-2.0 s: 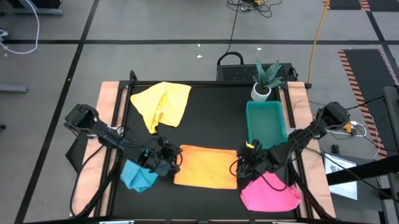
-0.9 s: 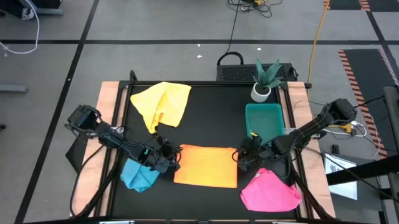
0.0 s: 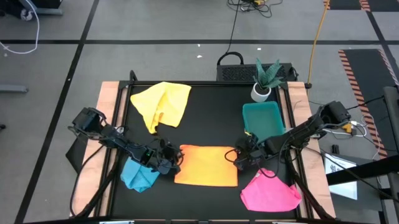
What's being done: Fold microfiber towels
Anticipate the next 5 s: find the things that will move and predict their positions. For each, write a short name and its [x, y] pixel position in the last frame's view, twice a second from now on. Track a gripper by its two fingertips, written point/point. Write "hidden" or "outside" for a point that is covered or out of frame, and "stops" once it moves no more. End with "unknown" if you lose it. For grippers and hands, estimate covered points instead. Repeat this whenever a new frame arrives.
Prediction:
left gripper: [185, 155]/[181, 148] [184, 152]/[182, 146] [185, 153]/[184, 149] [188, 157]/[187, 154] [189, 163]/[188, 161] [183, 171]/[183, 169] [180, 161]/[179, 158] [185, 166]/[184, 165] [186, 165]/[185, 164] [189, 151]/[188, 149] [188, 152]/[187, 150]
right gripper: [235, 151]/[236, 147] [231, 153]/[234, 147] [229, 154]/[233, 148] [230, 155]/[232, 148] [230, 154]/[231, 148] [229, 153]/[229, 148] [226, 164]/[226, 158] [227, 174]/[227, 170] [227, 173]/[228, 169] [228, 177]/[229, 174] [228, 180]/[228, 177]

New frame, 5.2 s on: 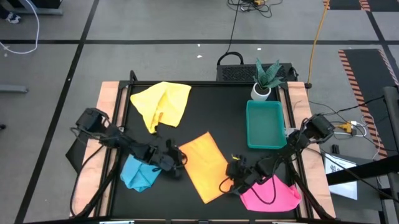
orange microfiber towel: [206, 167] [207, 169] [208, 170] [207, 160] [205, 154] [205, 154] stops
left gripper: [186, 157]/[186, 156] [191, 156]/[190, 155] [196, 155]/[195, 154] [194, 162]/[193, 160] [191, 169]/[191, 168] [188, 177]/[188, 176] [187, 181]/[187, 180] [184, 182]/[183, 177] [185, 183]/[185, 175] [186, 184]/[188, 177] [183, 184]/[184, 181]
right gripper: [228, 177]/[228, 174] [222, 181]/[223, 179] [217, 185]/[218, 183] [215, 181]/[217, 179] [214, 179]/[216, 177] [214, 179]/[215, 177] [214, 179]/[215, 177] [214, 180]/[215, 178] [214, 180]/[215, 176] [215, 183]/[215, 176] [215, 186]/[214, 182]

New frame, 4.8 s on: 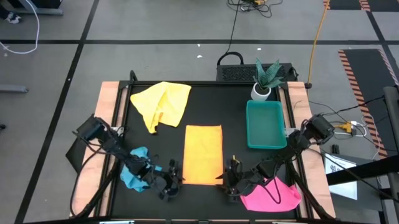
orange microfiber towel: [203, 155] [203, 157] [202, 159] [202, 160] [202, 163] [205, 173] [205, 166] stops
left gripper: [183, 184]/[185, 179] [183, 185]/[184, 183] [186, 188]/[186, 186] [185, 189]/[185, 187] [184, 192]/[184, 190] [184, 190]/[184, 188] [186, 162]/[186, 159] [186, 159]/[185, 153] [186, 153]/[186, 146] [189, 158]/[188, 151] [192, 163]/[190, 158]
right gripper: [216, 185]/[215, 179] [214, 188]/[213, 185] [214, 192]/[211, 184] [215, 190]/[213, 184] [216, 189]/[216, 186] [215, 189]/[216, 186] [211, 161]/[212, 159] [211, 156]/[213, 155] [214, 151]/[216, 149] [215, 155]/[216, 150] [214, 156]/[216, 150]

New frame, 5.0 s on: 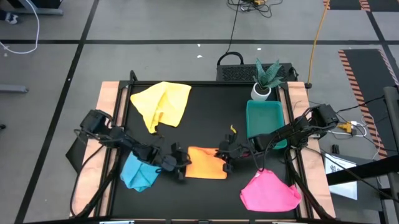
left gripper: [192, 163]/[190, 158] [192, 162]/[190, 160] [191, 153]/[189, 151] [191, 154]/[190, 152] [190, 150]/[189, 148] [191, 152]/[191, 150] [188, 156]/[187, 154] [189, 162]/[188, 160] [193, 166]/[192, 164] [193, 167]/[192, 166] [190, 169]/[189, 167]
right gripper: [214, 156]/[216, 150] [215, 156]/[216, 151] [215, 153]/[216, 149] [215, 148]/[217, 146] [213, 153]/[215, 151] [216, 169]/[218, 167] [219, 168]/[220, 165] [213, 168]/[216, 161] [206, 178]/[211, 167] [205, 185]/[208, 175] [200, 185]/[204, 174]

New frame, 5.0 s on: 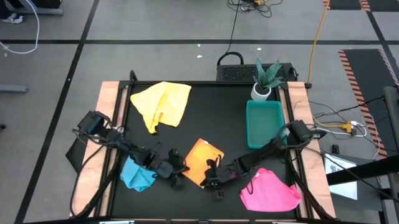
orange microfiber towel: [203, 163] [206, 168] [205, 169] [205, 170] [205, 170] [207, 170] [209, 169] stops
left gripper: [190, 169]/[189, 167] [193, 167]/[191, 165] [194, 169]/[193, 167] [195, 171]/[194, 169] [196, 153]/[193, 147] [198, 153]/[194, 147] [199, 157]/[197, 153] [200, 160]/[199, 158] [203, 157]/[202, 155] stops
right gripper: [200, 185]/[204, 174] [212, 192]/[214, 182] [214, 194]/[216, 185] [215, 196]/[218, 188] [211, 190]/[210, 184] [213, 185]/[211, 180] [216, 180]/[215, 176] [218, 175]/[218, 171] [214, 178]/[211, 170] [211, 187]/[208, 177] [209, 192]/[205, 183]

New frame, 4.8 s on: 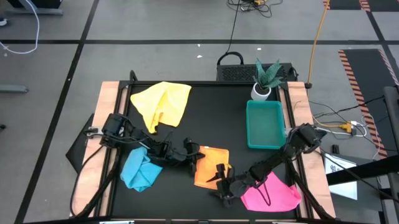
orange microfiber towel: [212, 168] [212, 168] [211, 175] [211, 178] [212, 178] [213, 176] [214, 175] [214, 175] [214, 174] stops
left gripper: [206, 156]/[204, 154] [206, 158]/[205, 156] [206, 164]/[205, 162] [204, 169]/[203, 167] [203, 170]/[202, 168] [203, 169]/[202, 167] [202, 169]/[200, 167] [201, 169]/[199, 167] [201, 167]/[199, 166] [200, 169]/[198, 167] [195, 171]/[194, 168]
right gripper: [210, 193]/[206, 182] [207, 190]/[203, 184] [206, 195]/[205, 191] [205, 196]/[205, 192] [206, 192]/[206, 189] [208, 185]/[208, 183] [209, 178]/[210, 176] [209, 172]/[210, 170] [208, 171]/[209, 169] stops

